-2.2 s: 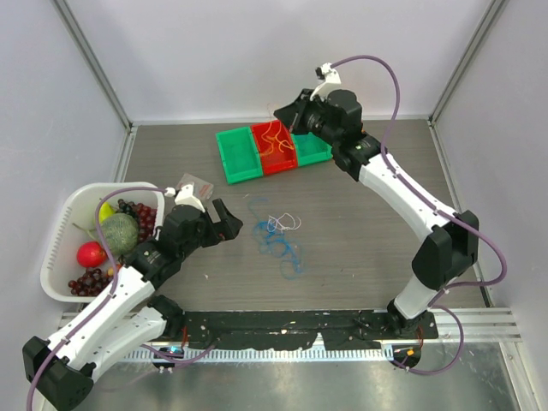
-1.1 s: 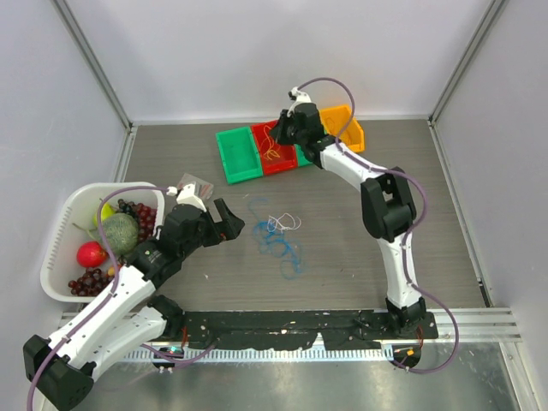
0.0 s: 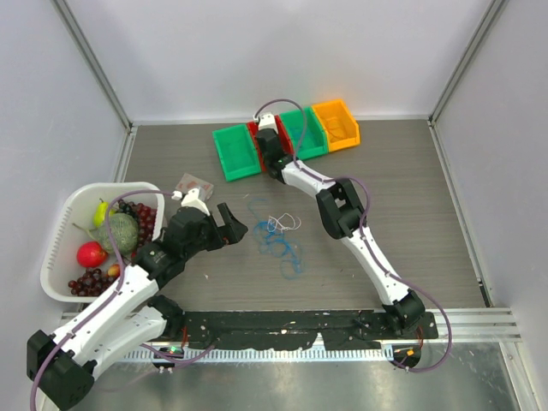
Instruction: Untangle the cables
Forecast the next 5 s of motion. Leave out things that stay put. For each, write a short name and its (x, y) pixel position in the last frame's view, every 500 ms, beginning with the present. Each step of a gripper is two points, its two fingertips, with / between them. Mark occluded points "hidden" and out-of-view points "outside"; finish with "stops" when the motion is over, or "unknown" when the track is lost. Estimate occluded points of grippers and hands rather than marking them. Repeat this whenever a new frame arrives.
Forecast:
thin yellow-orange cable: hidden (268, 148) (262, 154) (250, 169) (245, 169) (244, 168) (246, 166) stops
robot's left gripper: (221, 234)/(246, 227) (222, 236)/(246, 229) (229, 239)/(251, 232) (222, 239)/(242, 233) (200, 233)/(221, 225) stops
robot's right gripper: (268, 144)/(274, 143) (264, 138)/(280, 133) (261, 125)/(279, 121) (270, 176)/(285, 173) (256, 168)/(267, 176) (254, 166)/(260, 175) (251, 171)/(257, 178) (254, 167)/(257, 173) (256, 169)/(256, 169) (257, 154)/(258, 154) (222, 177)/(236, 178)

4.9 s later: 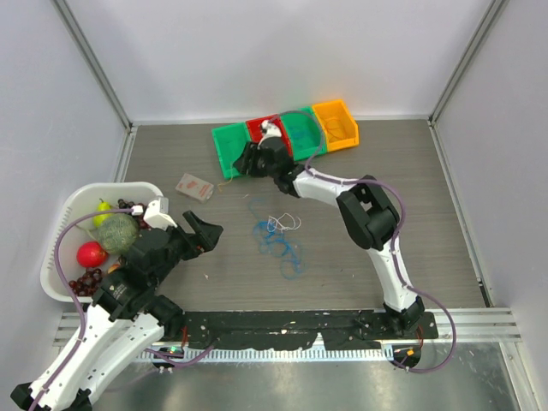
thin yellow-orange cable: (245, 165) (252, 164) (253, 160) (254, 151) (266, 133) (265, 133) (261, 134) (262, 137) stops
robot's left gripper: (198, 234)/(221, 226) (196, 235)/(219, 227) (195, 236)/(218, 228) (195, 236)/(217, 229) (197, 236)/(220, 228) (201, 234)/(224, 226) (201, 234)/(224, 226) (202, 234)/(225, 226) (206, 235)/(229, 227) (226, 243)/(247, 234) (250, 232)/(266, 229)
robot's right gripper: (234, 166)/(246, 166) (221, 181)/(235, 187) (217, 182)/(223, 186) (237, 174)/(237, 174) (263, 135)/(263, 135) (268, 152)/(268, 152) (271, 151)/(271, 151) (266, 156)/(272, 154) (264, 140)/(277, 137) (277, 159)/(289, 158) (296, 227)/(308, 226)

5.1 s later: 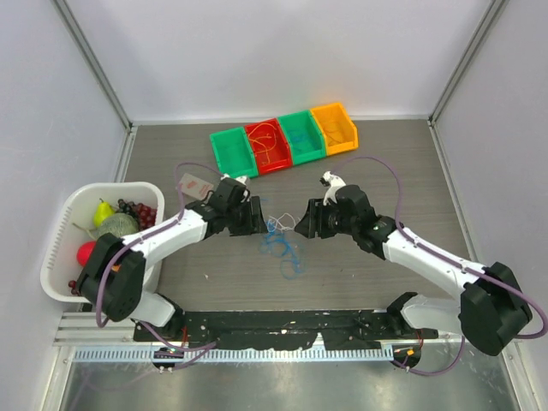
thin white cable: (283, 223) (283, 223) (282, 222) (279, 210) (289, 172) (292, 192) (283, 209) (272, 206) (259, 197) (258, 176) (245, 153)
robot's left gripper: (251, 232)/(267, 230) (252, 242)/(264, 240) (241, 242)/(261, 238) (253, 238)/(274, 232) (246, 242)/(266, 235) (253, 212)/(267, 221) (259, 211)/(270, 221) (267, 210)/(267, 210) (227, 208)/(228, 207) (210, 213)/(231, 210) (187, 218)/(213, 215)
robot's right gripper: (296, 229)/(308, 227) (271, 220)/(280, 217) (274, 222)/(274, 222) (267, 202)/(267, 202) (299, 150)/(299, 150) (292, 182)/(292, 182) (281, 201)/(281, 201) (276, 203)/(276, 203) (285, 185)/(285, 185) (260, 150)/(260, 150) (244, 127)/(244, 127)

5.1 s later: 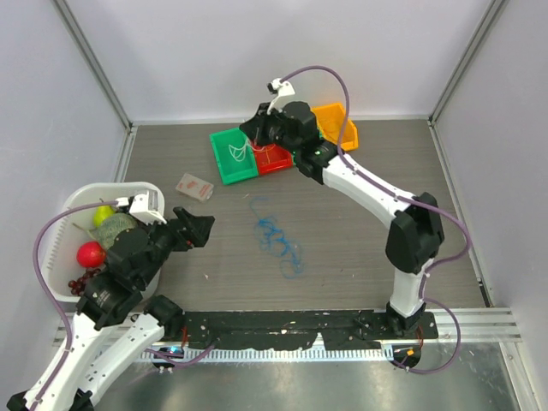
thin white cable: (243, 151) (239, 156) (235, 163) stops
thin blue cable: (269, 231) (269, 231) (269, 231) (269, 231) (269, 231) (269, 231) (269, 234) (276, 239) (284, 237) (286, 234) (292, 236)
tangled blue cable: (281, 246) (281, 246) (281, 246) (281, 246) (281, 246) (281, 246) (281, 245) (291, 240) (301, 236) stops
robot's left gripper: (187, 218)/(213, 216) (190, 222)/(215, 221) (199, 228)/(221, 225) (231, 242)/(249, 237) (242, 218)/(259, 213) (248, 207)/(261, 206) (251, 207)/(251, 207) (226, 172)/(227, 172) (198, 144)/(199, 144) (243, 212)/(262, 209) (258, 242)/(268, 228)
robot's right gripper: (243, 127)/(243, 127) (232, 131)/(232, 131) (230, 154)/(246, 150) (282, 226)/(295, 222) (295, 255)/(307, 251) (292, 255)/(304, 252) (285, 255)/(295, 251) (309, 245)/(309, 245) (326, 243)/(329, 242) (320, 238)/(332, 236) (321, 237)/(333, 235)

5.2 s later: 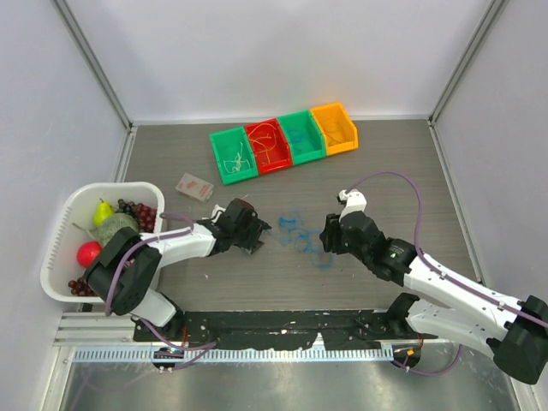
thin blue cable: (294, 236) (294, 236) (292, 221) (293, 183) (290, 146) (277, 128) (278, 152) (277, 162) (289, 186) (302, 194) (303, 173)
robot's left gripper: (262, 242)/(268, 227) (279, 234)/(280, 226) (274, 221)/(275, 220) (298, 170)/(298, 170) (297, 134)/(297, 134) (267, 102)/(267, 102) (275, 139)/(276, 139) (273, 149)/(274, 149) (280, 178)/(281, 178) (284, 207)/(296, 203) (226, 211)/(248, 204)
robot's right gripper: (321, 236)/(334, 234) (322, 240)/(335, 237) (313, 245)/(331, 241) (304, 233)/(320, 225) (297, 204)/(313, 199) (291, 218)/(308, 211) (297, 195)/(315, 183) (281, 196)/(287, 190) (298, 192)/(298, 192) (306, 181)/(306, 181) (302, 146)/(302, 146)

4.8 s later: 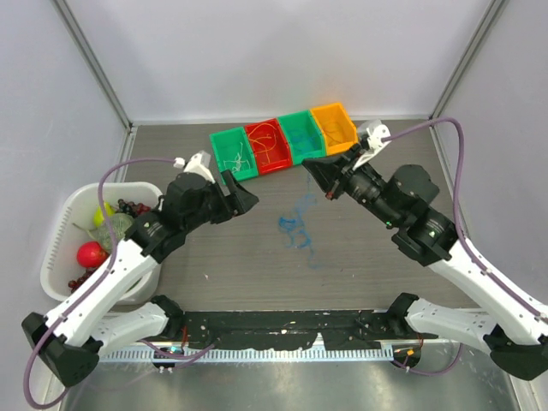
thin blue cable: (304, 184) (300, 154) (299, 133) stops
robot's left gripper: (237, 206)/(258, 199) (226, 219)/(248, 214) (225, 223)/(247, 218) (228, 224)/(251, 220) (231, 224)/(253, 220) (231, 223)/(253, 220) (231, 223)/(253, 220) (232, 224)/(254, 221) (231, 225)/(252, 221) (229, 230)/(249, 226) (231, 235)/(250, 230)
robot's right gripper: (305, 159)/(305, 159) (302, 120)/(303, 120) (303, 97)/(303, 97) (302, 113)/(302, 113) (297, 138)/(297, 138) (299, 131)/(299, 131) (297, 125)/(297, 125) (301, 127)/(301, 127) (298, 135)/(303, 134) (296, 132)/(316, 127) (306, 126)/(327, 122)

